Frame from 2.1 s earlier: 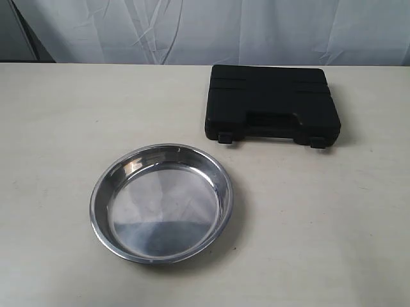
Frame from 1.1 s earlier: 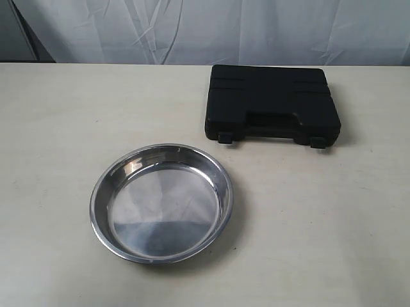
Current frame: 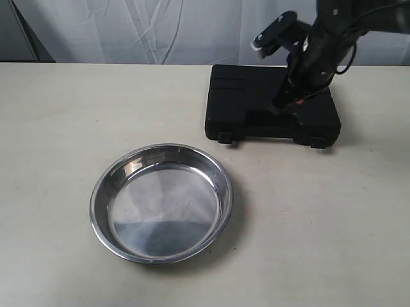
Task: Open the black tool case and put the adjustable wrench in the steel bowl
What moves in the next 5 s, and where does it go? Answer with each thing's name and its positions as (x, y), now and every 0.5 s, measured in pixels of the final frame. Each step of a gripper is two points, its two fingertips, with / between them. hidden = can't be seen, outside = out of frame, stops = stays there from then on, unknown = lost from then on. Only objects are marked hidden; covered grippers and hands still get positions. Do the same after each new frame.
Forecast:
black tool case: (272, 105) (272, 105) (272, 107) (275, 118) (278, 125) (278, 127) (278, 127) (278, 127) (282, 130) (292, 126) (308, 111)
robot's right gripper: (294, 99)/(294, 99) (263, 126)/(277, 111) (266, 138)/(275, 127) (260, 137)/(267, 131) (267, 96)/(267, 96) (260, 144)/(268, 137) (256, 156)/(270, 145) (260, 155)/(267, 149) (260, 136)/(267, 131) (278, 92)/(285, 85) (320, 43)/(324, 38)

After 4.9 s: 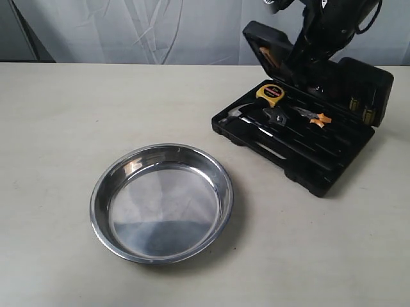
black tool case: (305, 114) (314, 104) (315, 114) (315, 118) (315, 118) (315, 118) (315, 118) (315, 117) (315, 115) (313, 122) (311, 132)
black-handled adjustable wrench: (301, 133) (303, 132) (303, 132) (303, 132) (303, 132) (303, 132) (303, 132) (303, 130) (302, 128) (299, 135) (299, 144)
robot's right gripper: (309, 56)/(315, 51) (341, 20)/(341, 20) (404, 21)/(404, 21) (275, 103)/(275, 103) (363, 123)/(363, 123) (289, 113)/(289, 113) (281, 118)/(297, 106) (287, 131)/(299, 121) (290, 132)/(297, 126) (284, 139)/(292, 134) (286, 133)/(286, 132)

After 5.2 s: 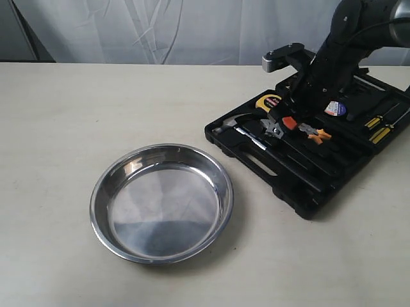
black-handled adjustable wrench: (299, 148) (299, 148) (299, 148) (297, 141) (251, 156) (193, 178) (171, 197) (171, 204) stops
robot's right gripper: (286, 127)/(286, 127) (278, 133)/(295, 123) (281, 151)/(291, 146) (281, 140)/(291, 135) (264, 122)/(274, 118) (162, 174)/(172, 165) (151, 191)/(162, 183) (150, 179)/(153, 177) (190, 157)/(190, 157) (248, 203)/(248, 203) (377, 167)/(377, 167)

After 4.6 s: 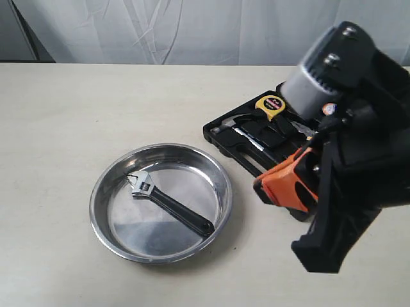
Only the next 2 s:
robot's right gripper: (258, 192)/(258, 192) outside outside stops

